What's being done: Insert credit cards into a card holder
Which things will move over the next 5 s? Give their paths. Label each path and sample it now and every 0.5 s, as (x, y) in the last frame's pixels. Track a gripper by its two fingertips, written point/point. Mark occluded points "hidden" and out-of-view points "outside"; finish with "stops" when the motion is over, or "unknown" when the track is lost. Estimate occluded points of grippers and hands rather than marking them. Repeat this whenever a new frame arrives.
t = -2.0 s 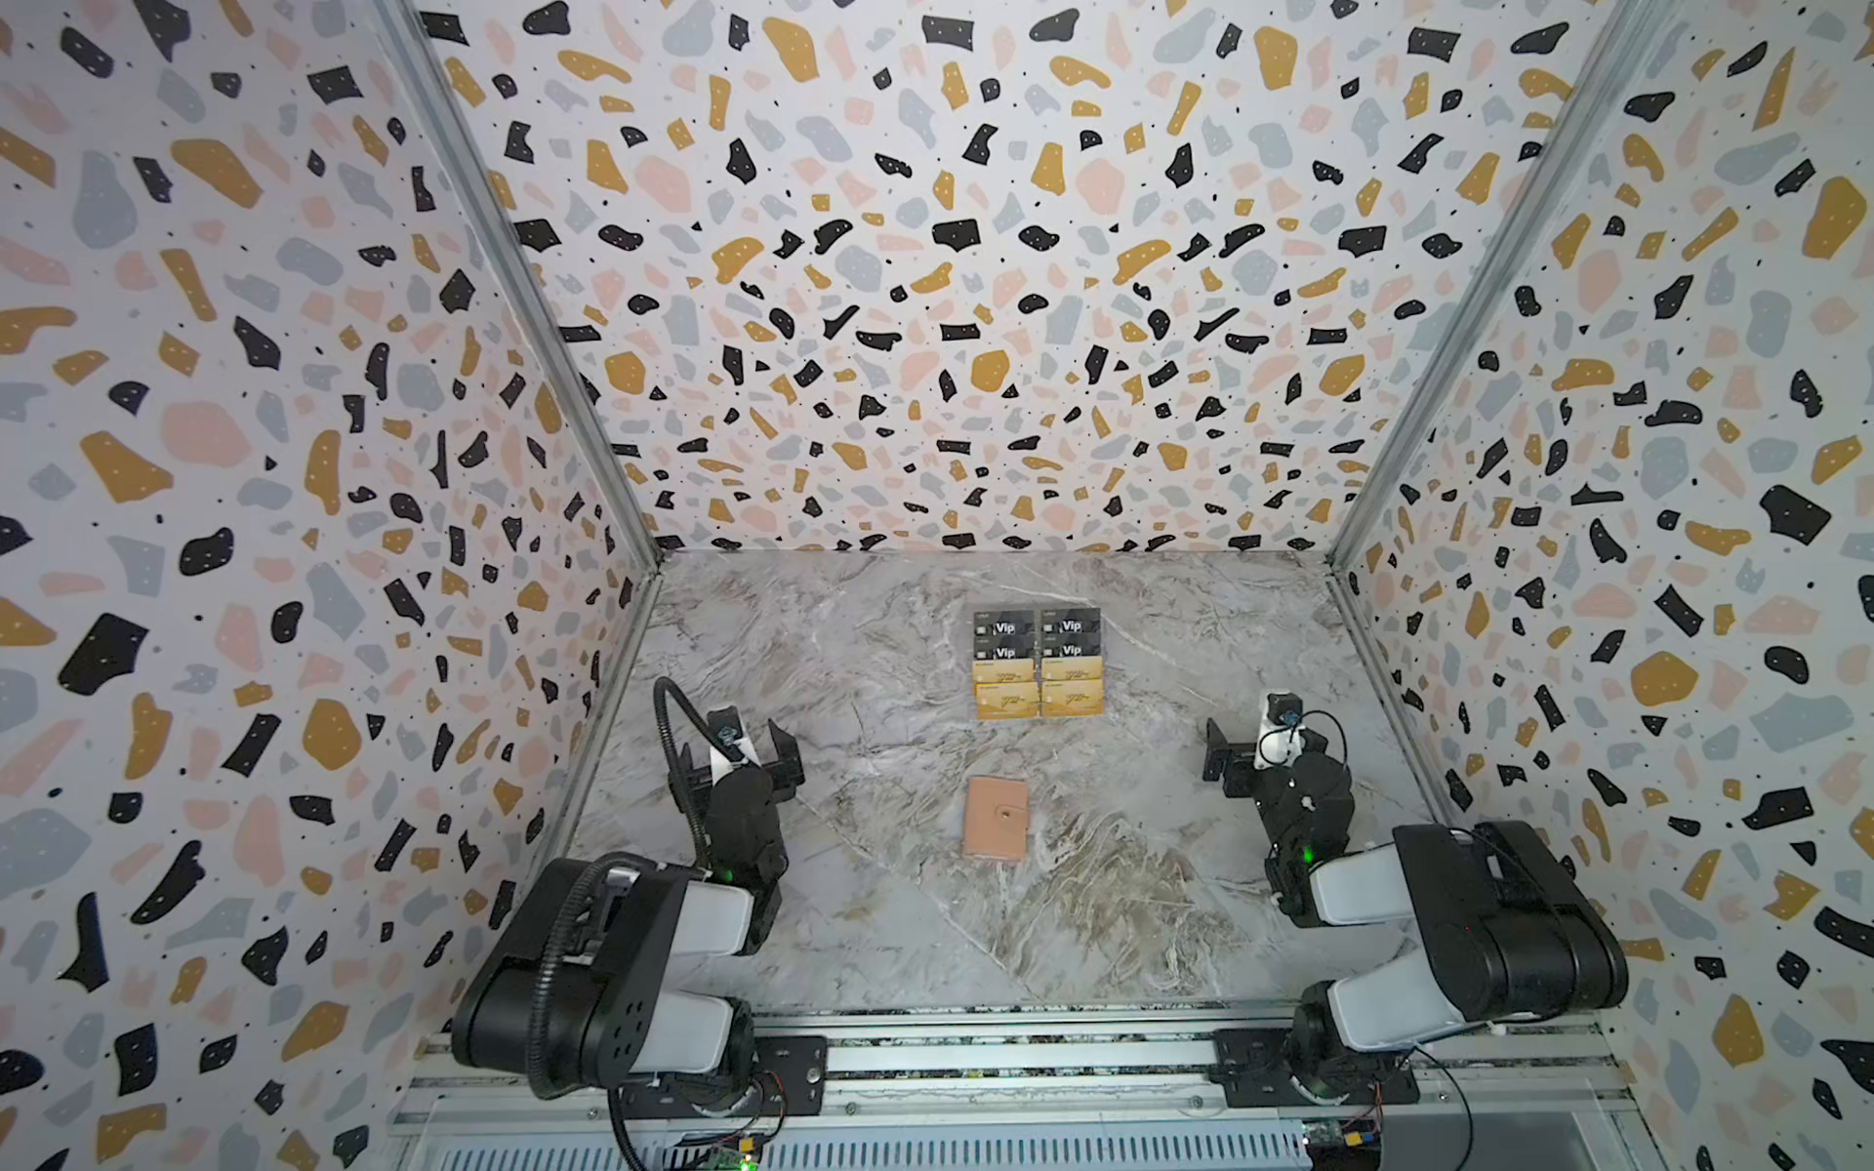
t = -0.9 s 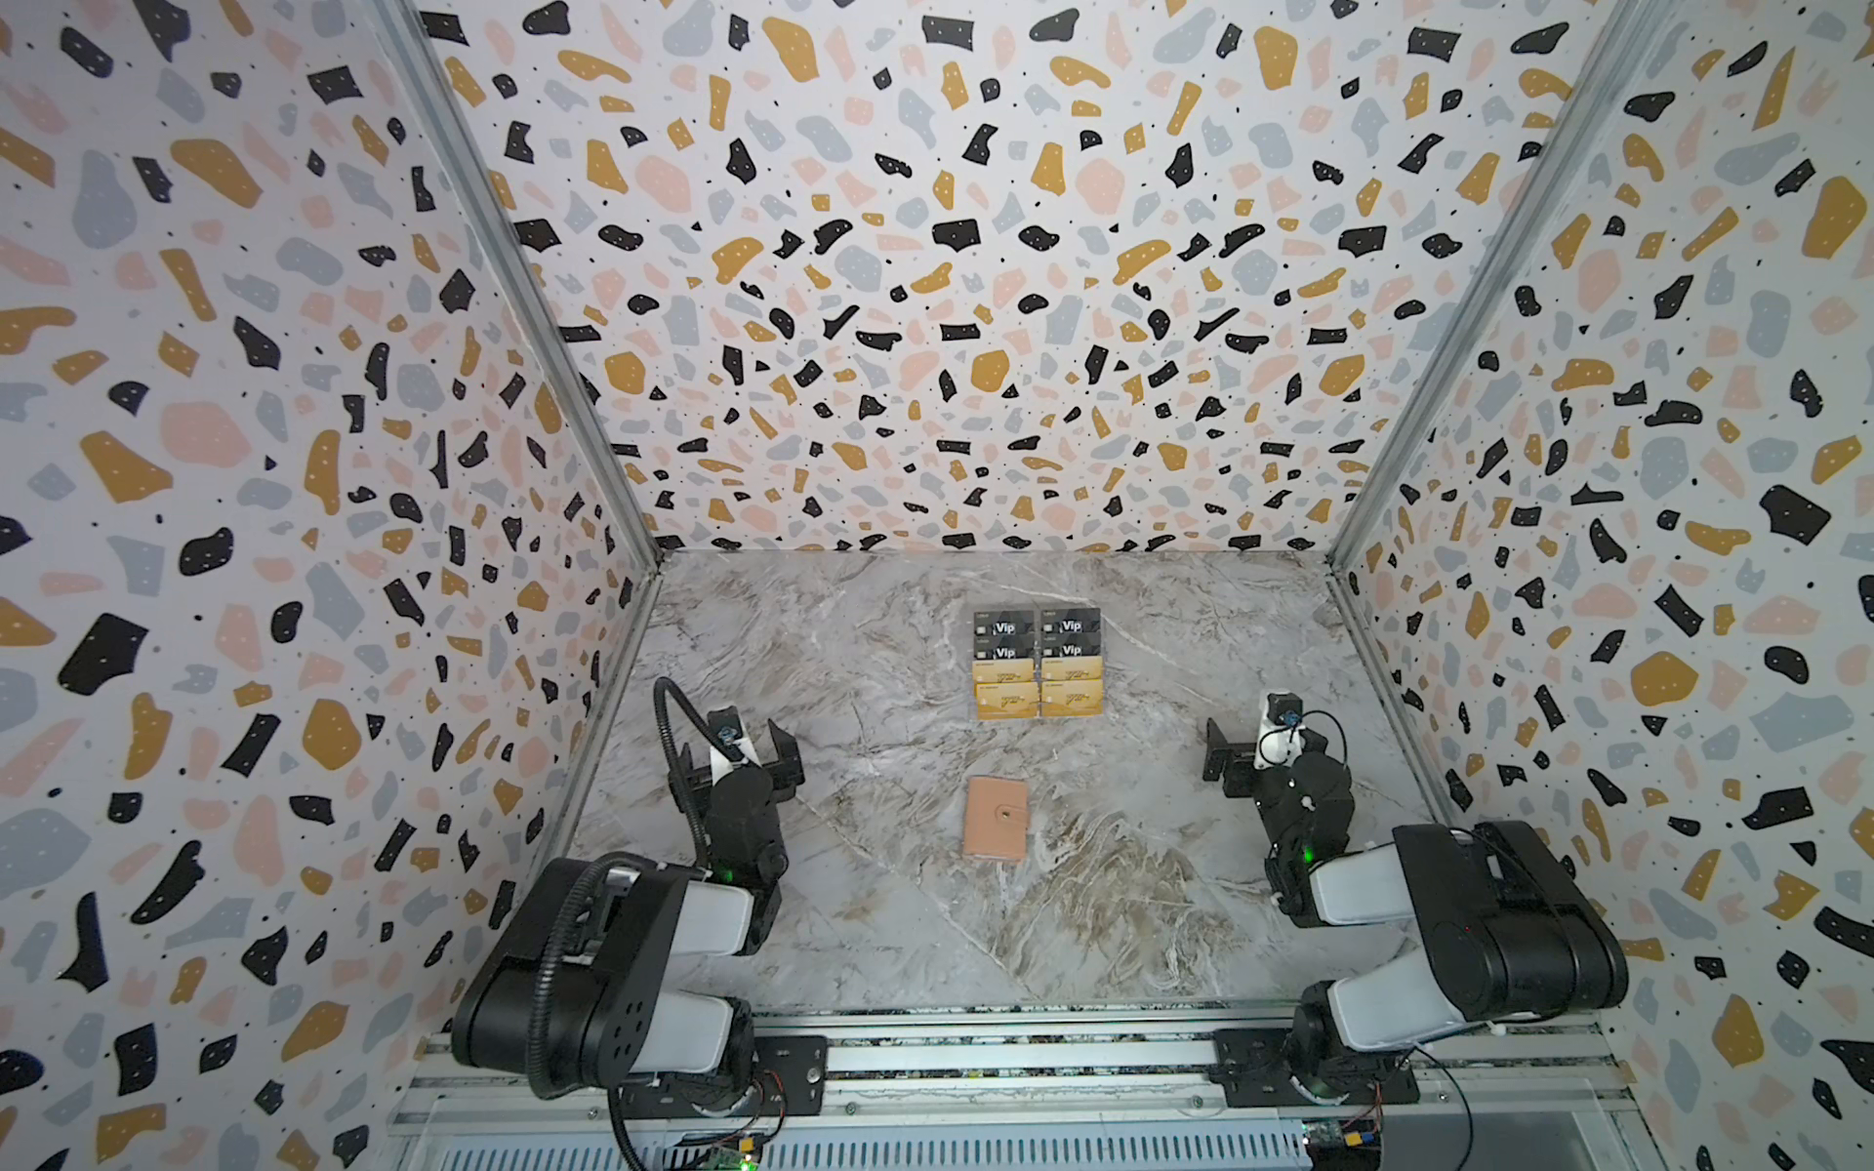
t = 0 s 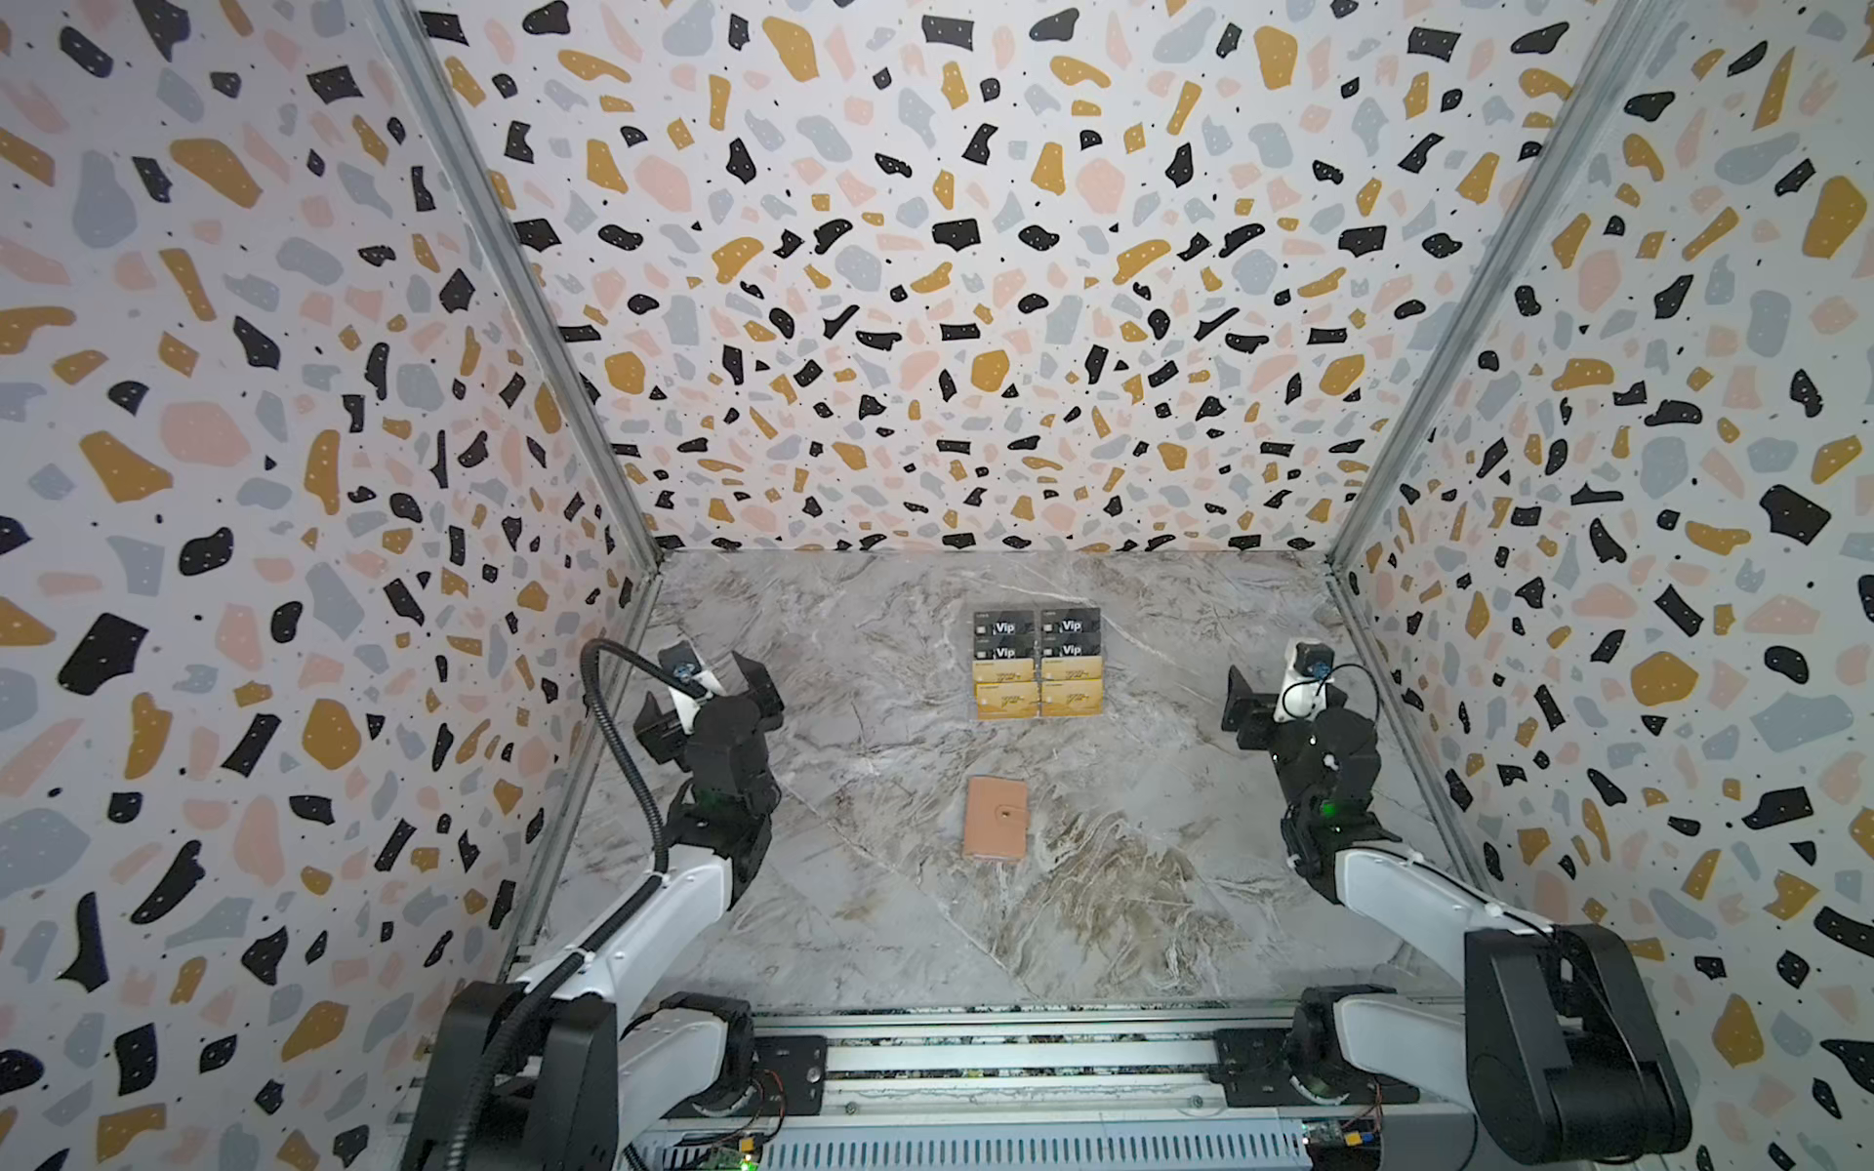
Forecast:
pink leather card holder: (995, 817) (995, 817) (995, 817) (995, 817) (993, 817) (993, 814) (995, 814) (995, 814) (997, 810) (991, 768) (986, 752)
robot's left gripper: (653, 697)/(731, 659) (765, 692)/(823, 673) (883, 783)/(925, 782) (928, 788)/(963, 785) (926, 801)/(961, 795) (940, 808)/(969, 800) (964, 818)/(989, 808) (973, 814)/(989, 807) (984, 817)/(989, 814) (978, 774)/(983, 772) (974, 752)/(979, 751)
robot's right gripper: (1233, 671)/(1297, 673) (1062, 709)/(1086, 704) (1009, 812)/(1025, 811) (1017, 817)/(1030, 817) (1014, 813)/(1025, 813) (1016, 811)/(1025, 810) (1017, 811)/(1026, 811) (1018, 811)/(1026, 811) (1018, 810)/(1026, 810) (1023, 770)/(1037, 768) (989, 755)/(1015, 745)

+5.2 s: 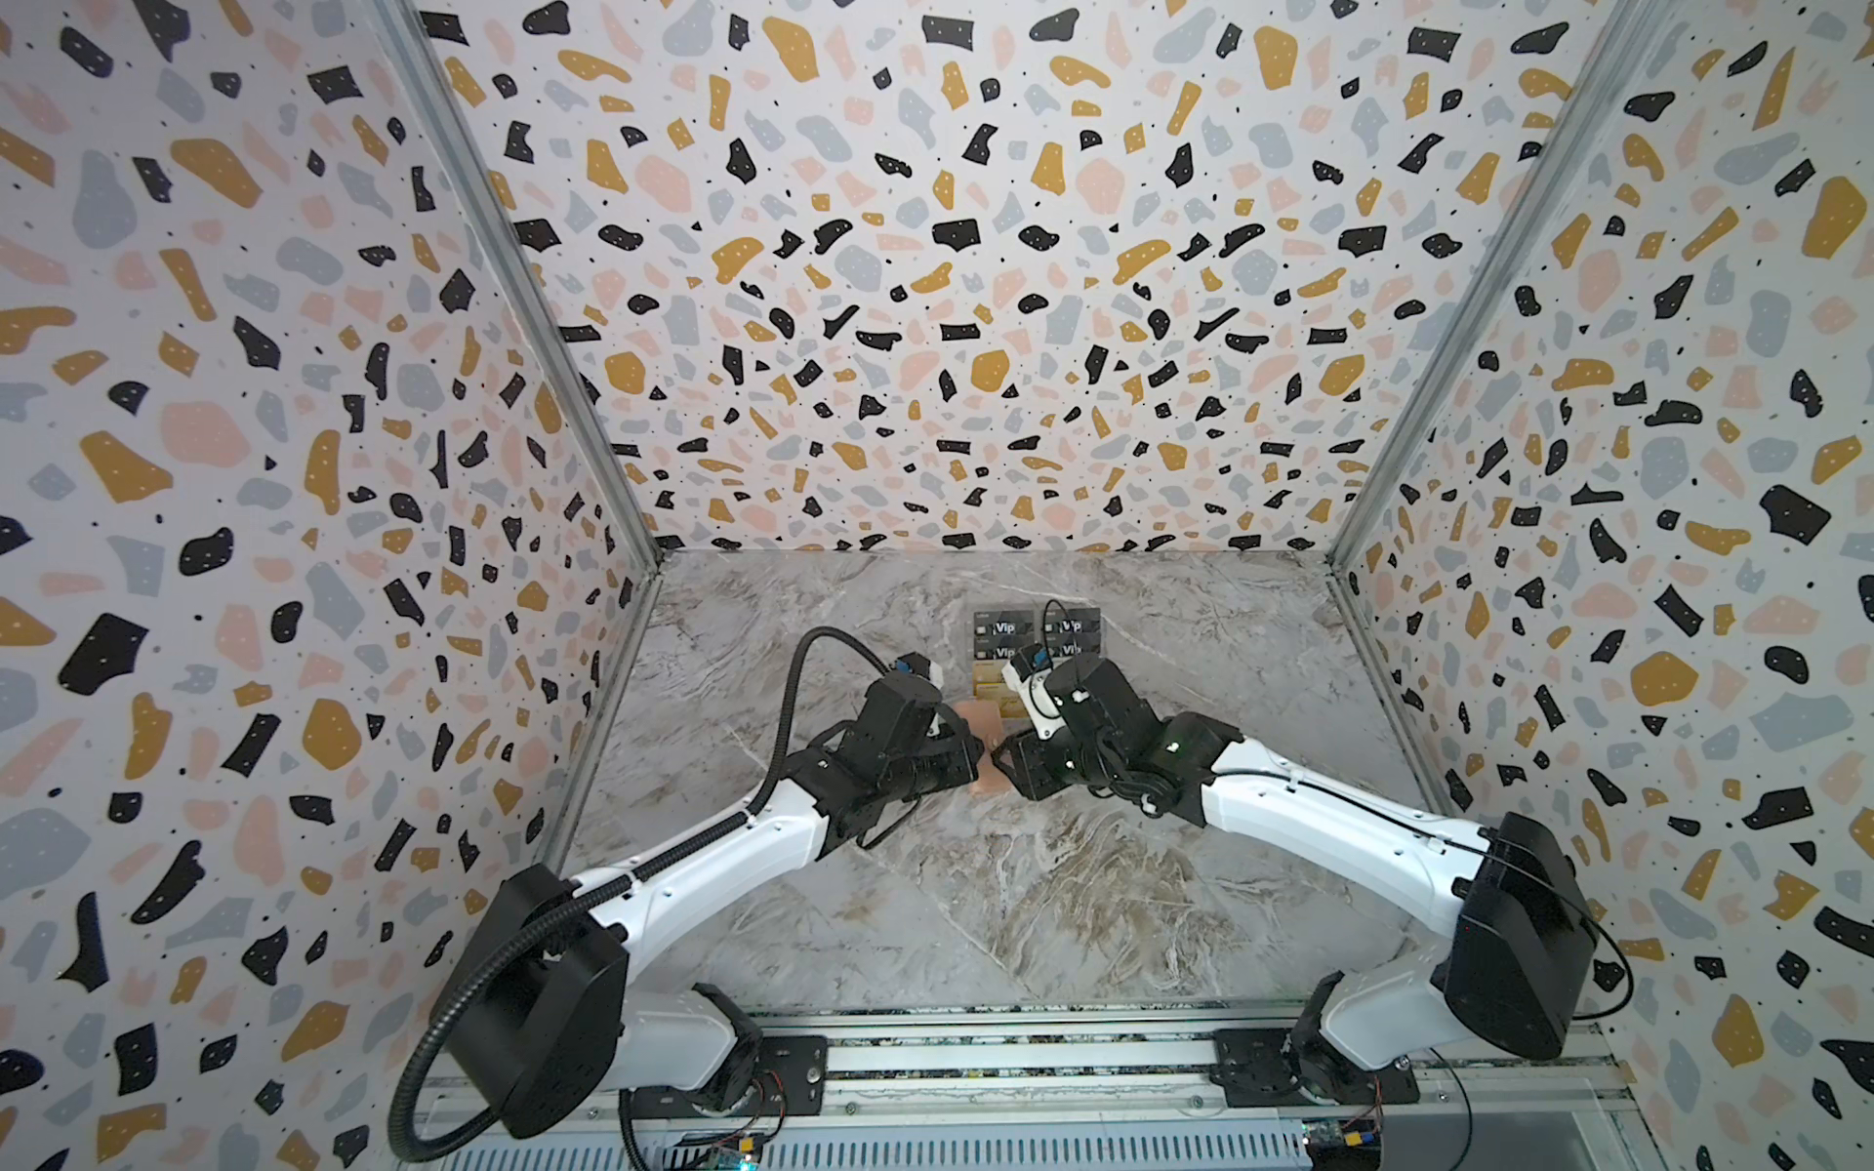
pink leather card holder: (984, 747) (984, 749) (986, 749) (999, 751) (1017, 752) (1032, 748) (1046, 744) (1048, 751) (1048, 759) stops
robot's left gripper: (977, 749)/(982, 747) (982, 755)/(988, 754) (981, 755)/(986, 753) (982, 756)/(987, 755) (1008, 755)/(1013, 754) (1028, 749)/(1031, 749) (1034, 745)/(1036, 746) (1035, 750)/(1037, 750) (1034, 761)/(1035, 762) stops
robot's right gripper: (994, 758)/(1019, 747) (994, 760)/(1016, 750) (995, 753)/(1005, 747) (1002, 748)/(1002, 748) (1071, 751)/(1083, 750) (1042, 717)/(1044, 714) (1101, 739)/(1100, 734) (1118, 766)/(1113, 758) (1123, 744)/(1116, 731) (1109, 737)/(1100, 723) (1082, 778)/(1074, 767)

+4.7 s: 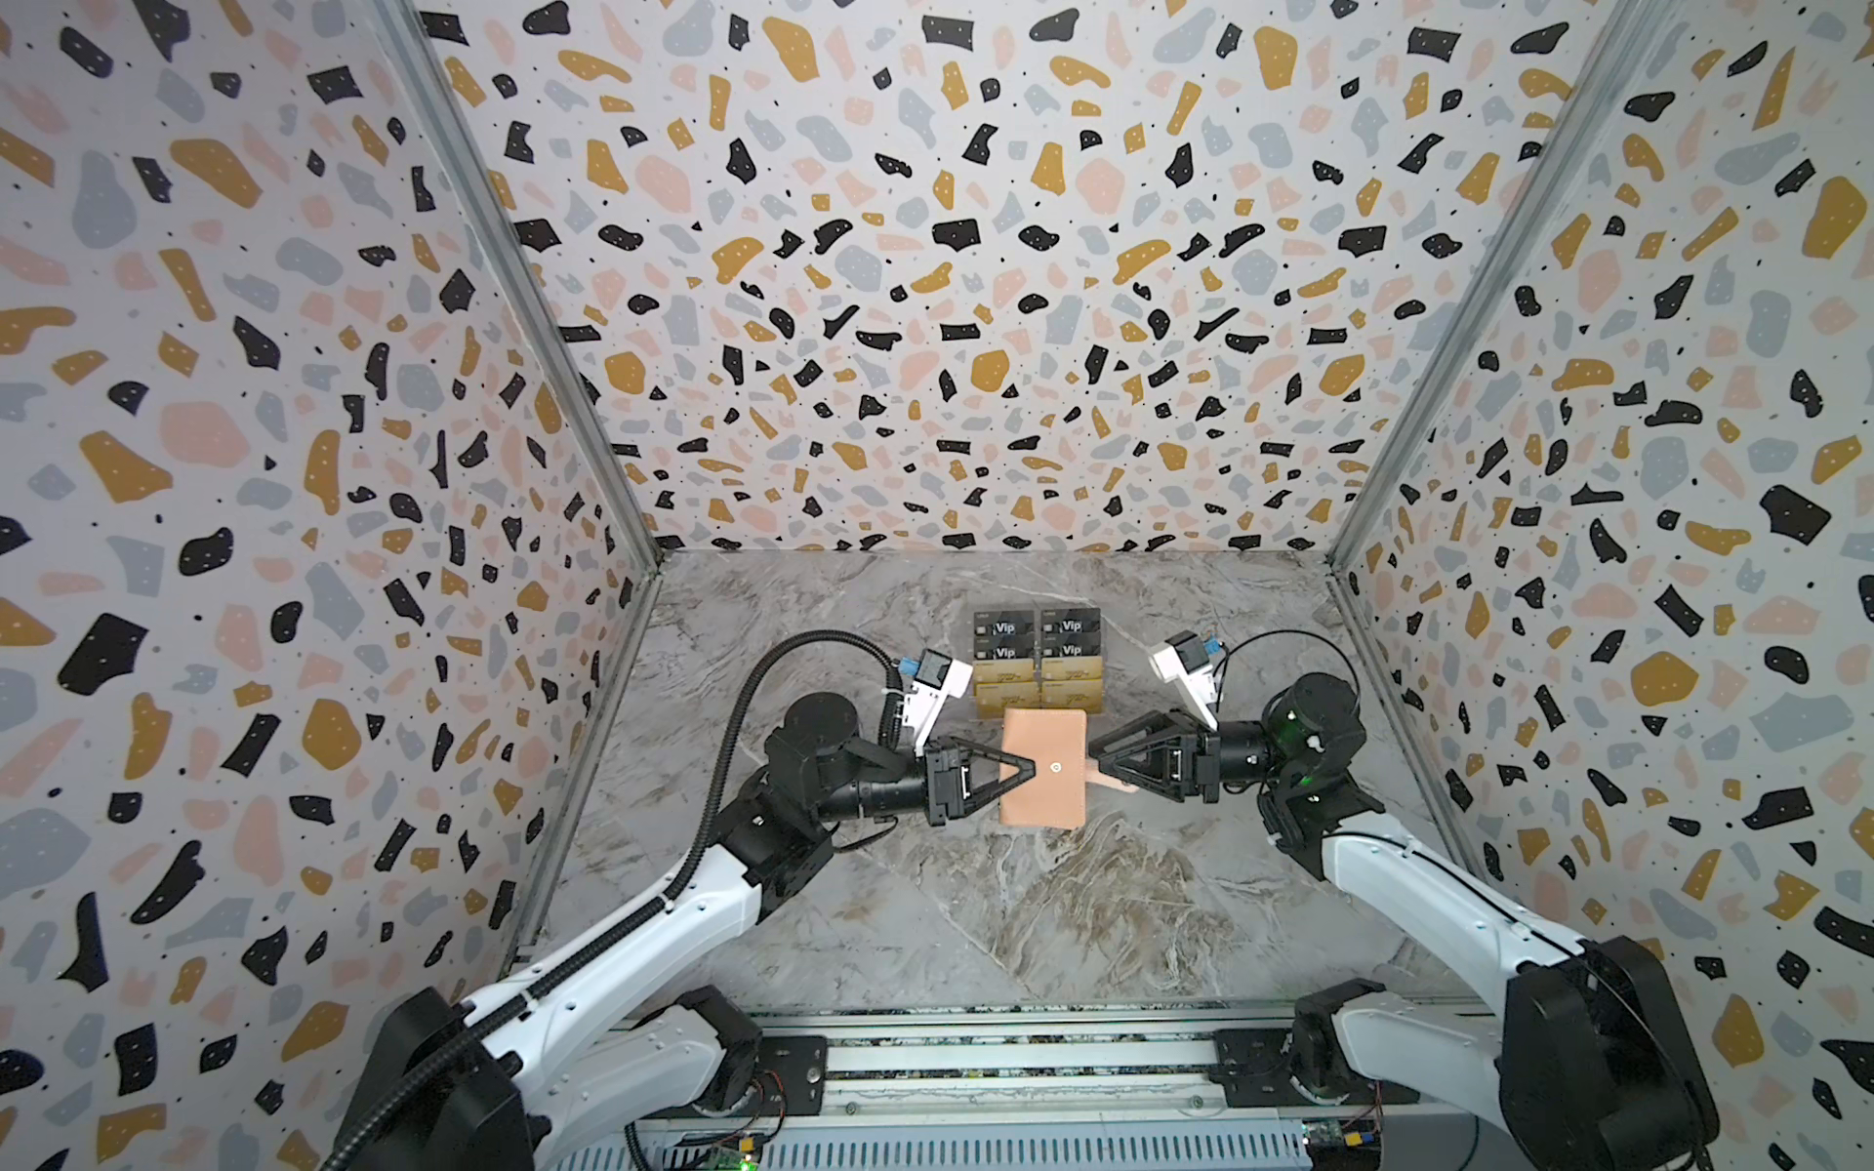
pink leather card holder: (1045, 767) (1043, 767) (1043, 770) (1043, 770) (1034, 767) (1025, 745) hidden hidden hidden (1004, 761) (1026, 793)
robot's left gripper: (1030, 766)/(1031, 767) (1030, 768)/(1032, 769) (1029, 768)/(1031, 770) (1029, 770)/(1031, 771) (1017, 751)/(1032, 755) (954, 666)/(997, 659) (1049, 706)/(1107, 721) (1002, 706)/(1057, 725) (995, 734)/(1008, 738) (972, 745)/(975, 745) (1012, 786)/(1015, 786)
robot's right gripper: (1099, 760)/(1090, 748) (1081, 778)/(1073, 768) (1088, 769)/(1081, 759) (1069, 781)/(1063, 774) (1060, 775)/(1059, 774) (1051, 754)/(1050, 753) (1046, 752)/(1045, 752) (1047, 751)/(1046, 750) (1048, 750)/(1048, 750) (1056, 760)/(1055, 760) (1082, 768)/(1082, 768)

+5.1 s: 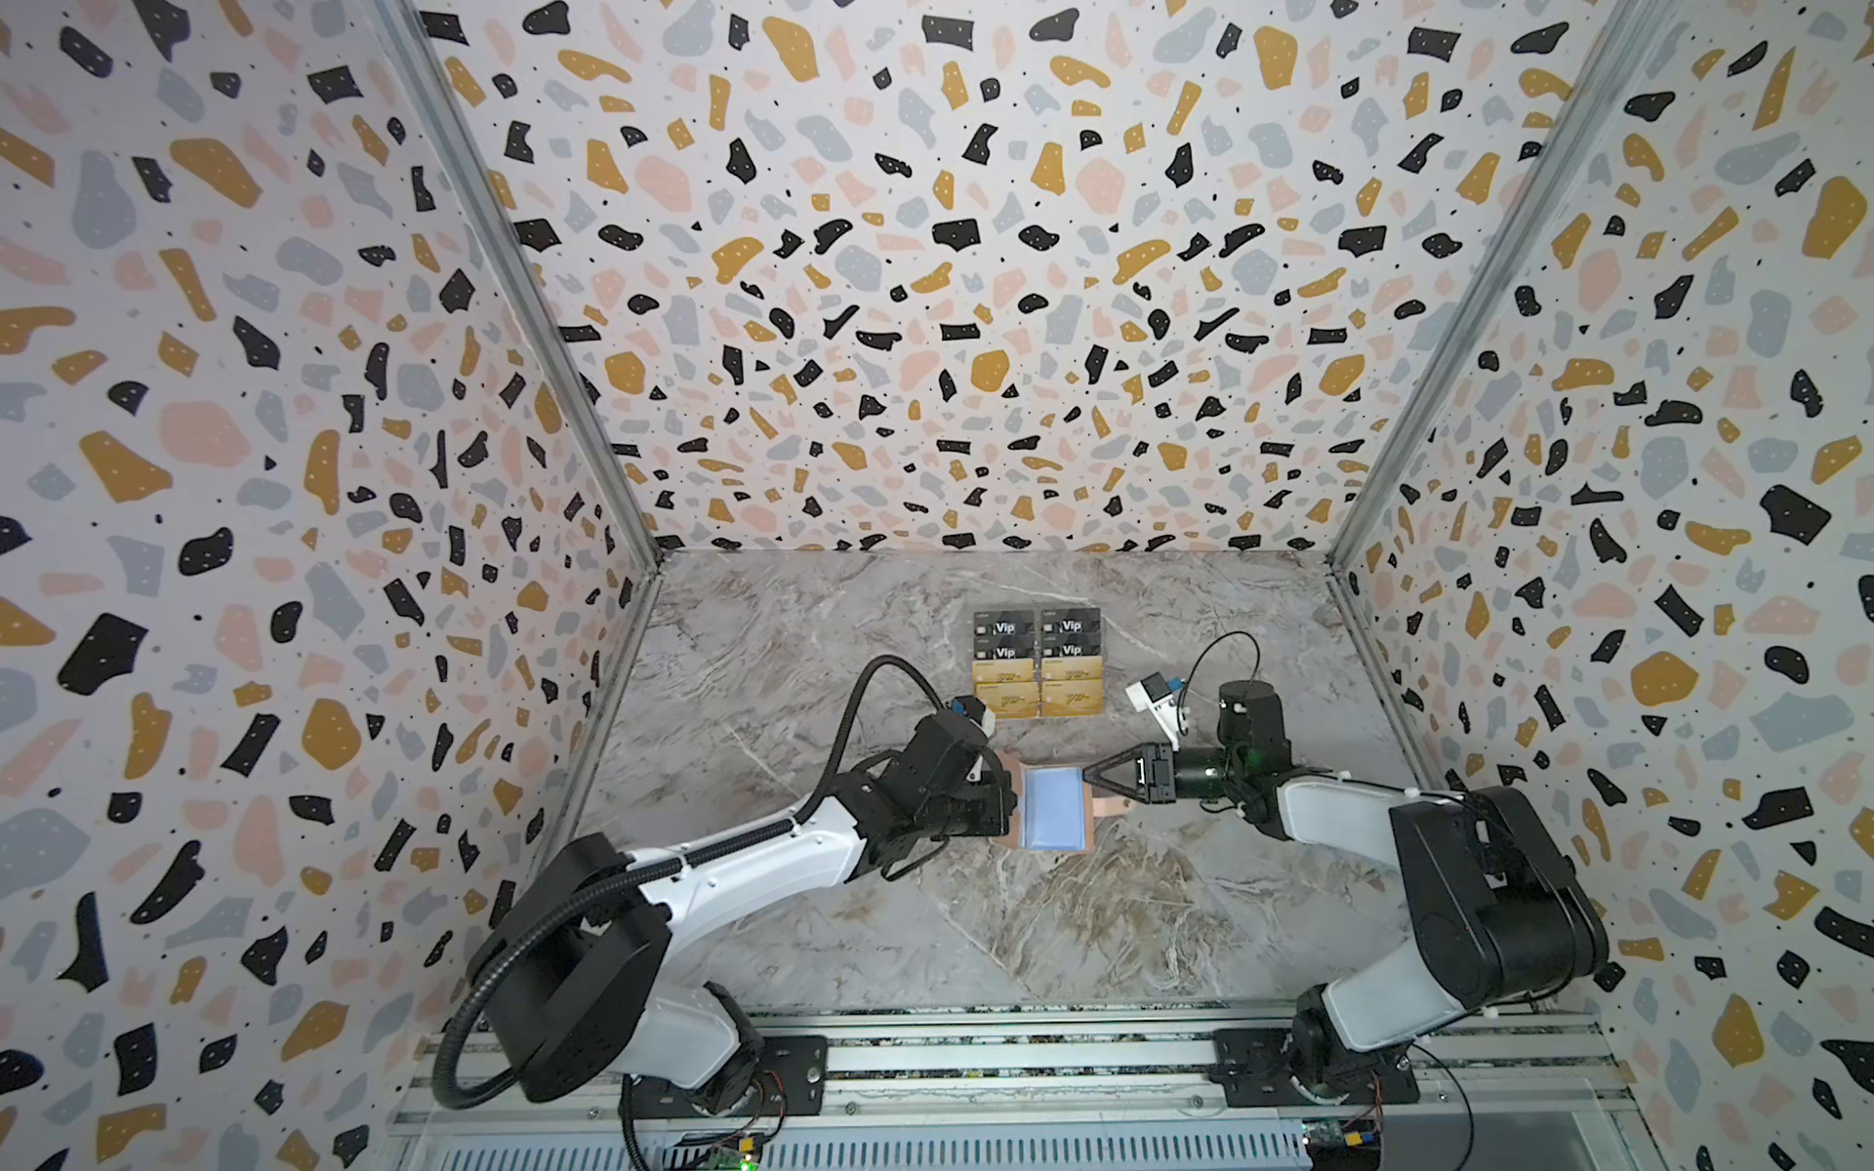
pink leather card holder: (1034, 805) (1025, 837) (1010, 835) (987, 832) (976, 831) (980, 831) (990, 830) (1002, 834) stops
robot's left gripper: (1011, 799)/(1014, 799) (997, 830)/(1001, 829) (959, 828)/(988, 827) (929, 817)/(962, 820) (913, 808)/(944, 811) (947, 757)/(964, 757) (937, 820)/(946, 820) (958, 830)/(967, 830) stops
robot's right gripper: (1086, 773)/(1090, 774) (1082, 787)/(1090, 788) (1050, 820)/(1055, 819) (1040, 847)/(1045, 846) (1040, 842)/(1047, 841) (1042, 838)/(1049, 838) (1057, 829)/(1064, 829) (1070, 834)/(1078, 834) (1049, 818)/(1061, 818) (1040, 832)/(1056, 834) (1041, 832)/(1061, 833)

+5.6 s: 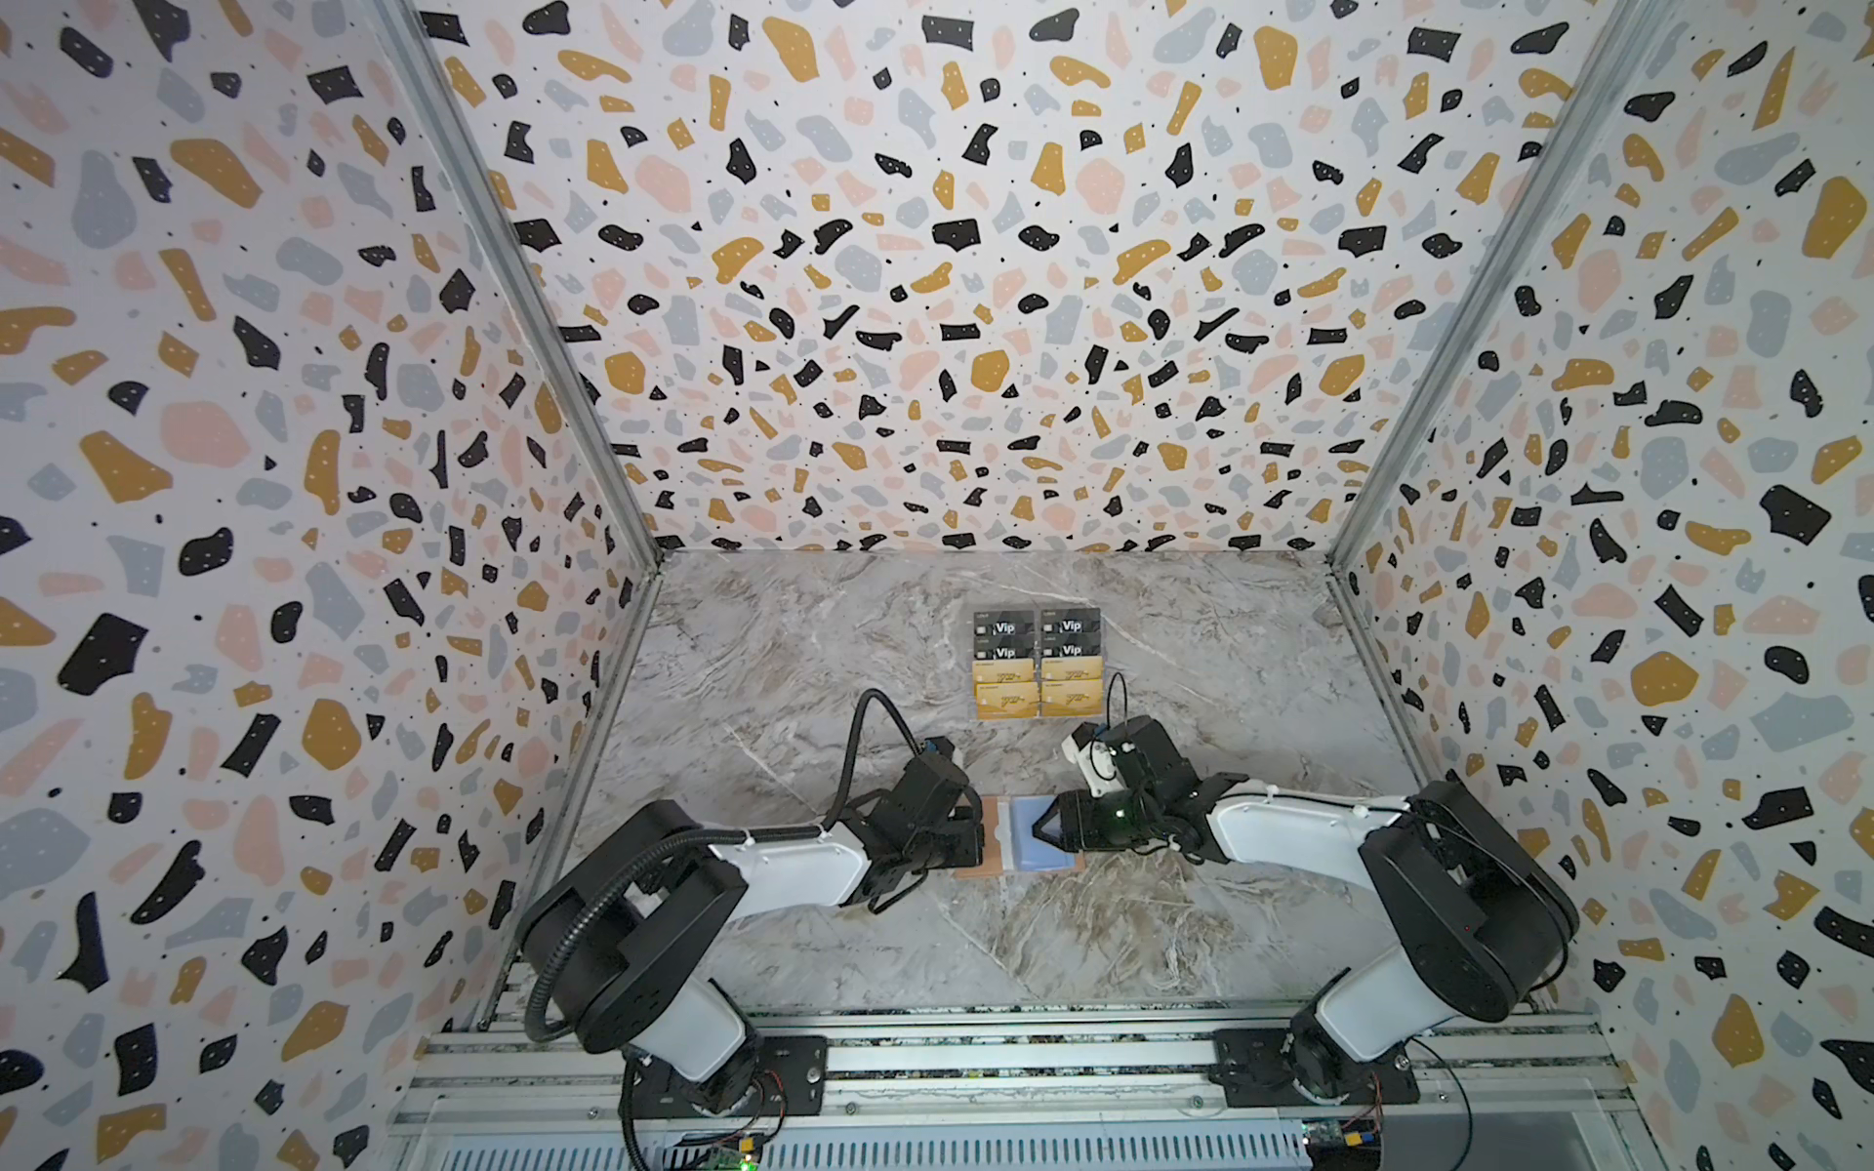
robot's left gripper: (974, 835)/(984, 834) (975, 836)/(985, 836) (975, 836)/(986, 836) (978, 838)/(989, 838) (979, 838)/(989, 838) (979, 838)/(989, 838) (979, 838)/(989, 837) (983, 836)/(995, 835) (955, 817)/(984, 815) (913, 821)/(937, 817) (940, 828)/(954, 826)
robot's right gripper: (1034, 832)/(1060, 832) (1029, 829)/(1063, 828) (1014, 831)/(1044, 833) (1005, 833)/(1032, 838) (1026, 820)/(1061, 821) (1025, 830)/(1065, 830) (1010, 832)/(1047, 834) (997, 825)/(1026, 835) (999, 820)/(1026, 830) (962, 818)/(986, 829) (988, 796)/(1014, 802)

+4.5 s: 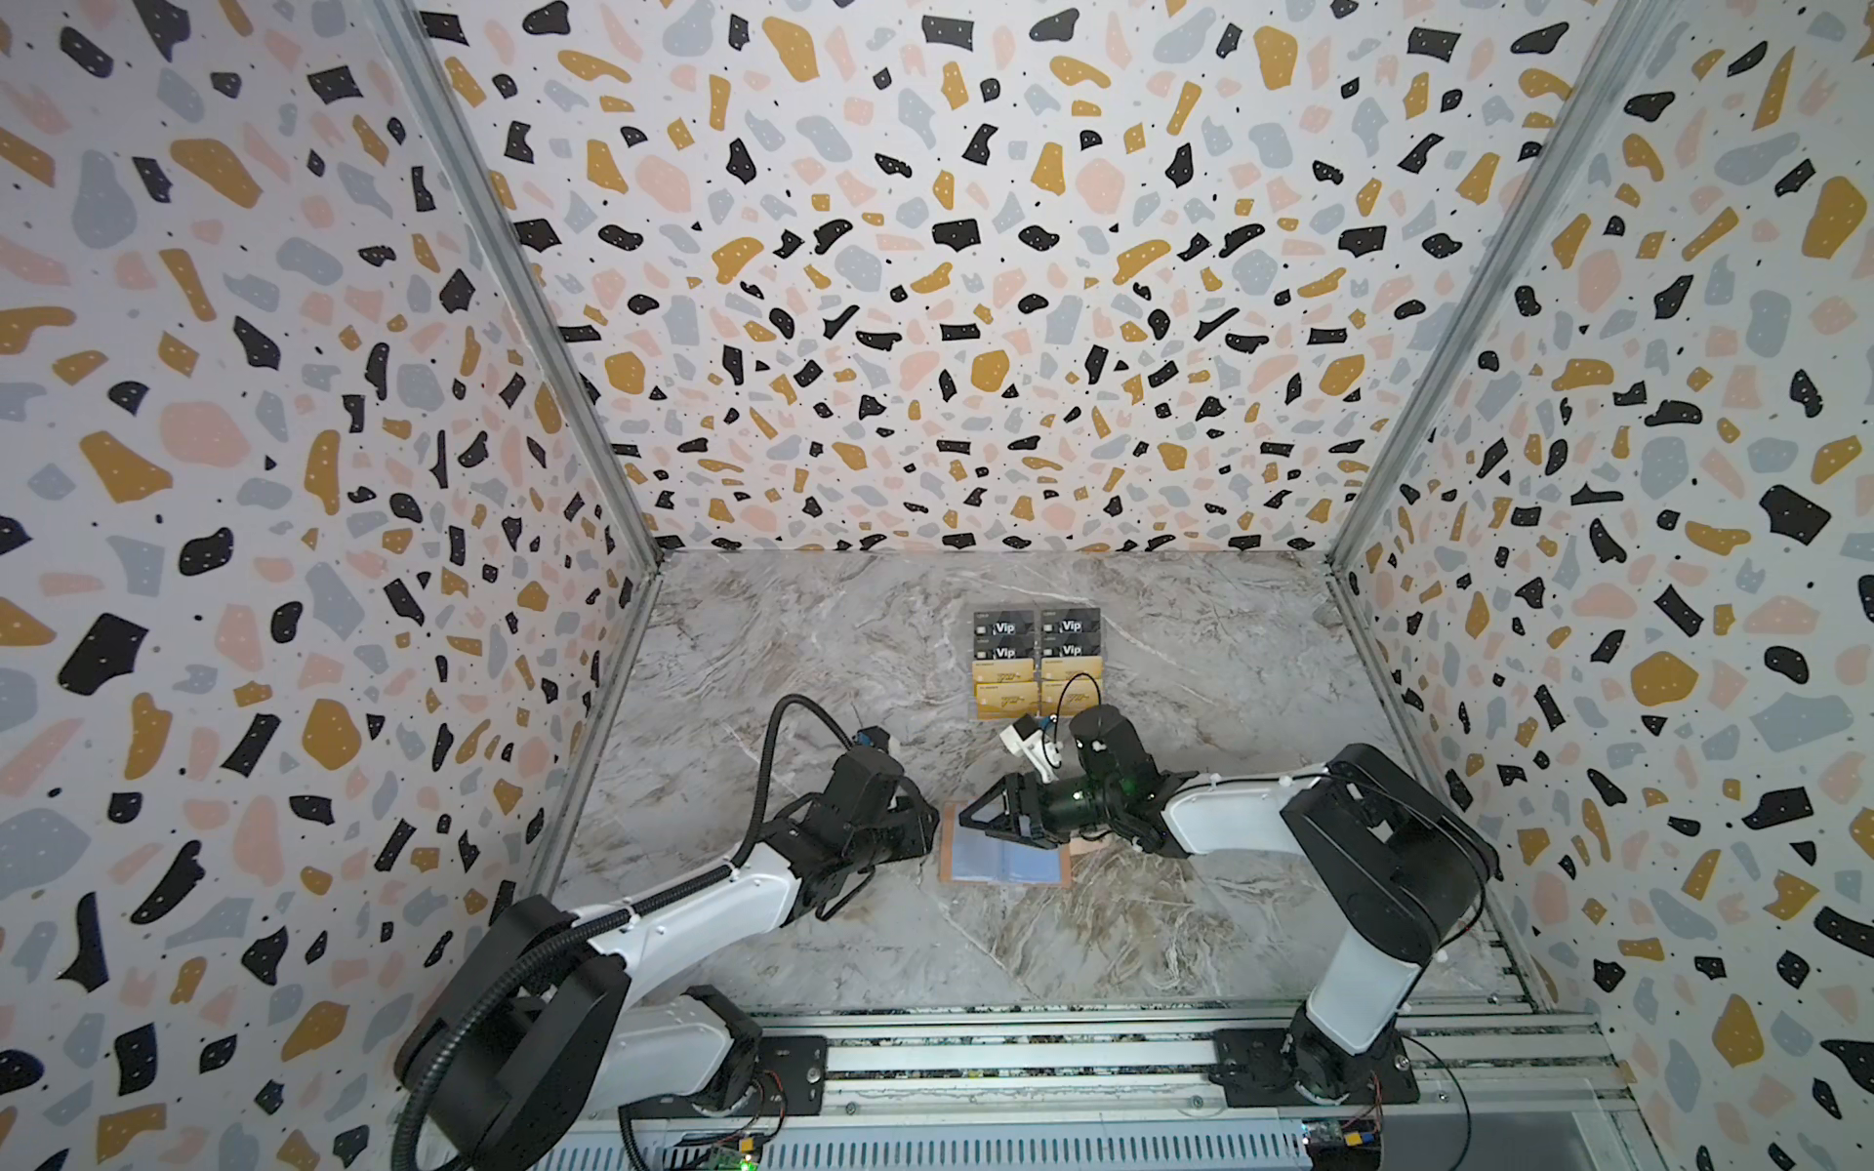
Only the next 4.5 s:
robot's left gripper: (913, 821)/(937, 817) (940, 828)/(954, 826) (954, 838)/(965, 838) (955, 850)/(961, 850) stops
robot's right gripper: (962, 818)/(986, 829) (988, 796)/(1014, 802) (1024, 842)/(1059, 849) (1022, 847)/(1058, 853) (1016, 836)/(1053, 839) (1018, 845)/(1057, 847) (1011, 847)/(1054, 845) (1010, 848)/(1056, 845) (985, 844)/(1026, 850) (987, 836)/(1028, 841)

